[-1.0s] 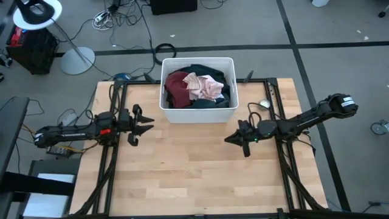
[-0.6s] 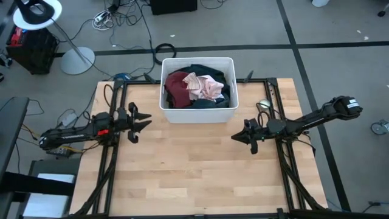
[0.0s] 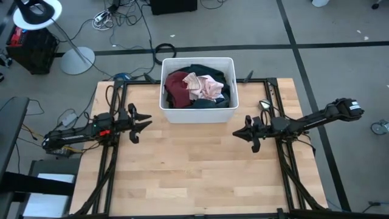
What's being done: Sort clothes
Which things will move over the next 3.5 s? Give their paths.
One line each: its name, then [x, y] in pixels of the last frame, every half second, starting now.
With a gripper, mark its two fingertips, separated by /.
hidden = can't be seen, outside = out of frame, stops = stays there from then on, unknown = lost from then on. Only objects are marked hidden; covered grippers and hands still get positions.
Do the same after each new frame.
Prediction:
robot's right gripper: [232, 134]/[232, 134] [236, 131]/[236, 131] [242, 123]/[242, 123] [241, 115]/[241, 115] stops

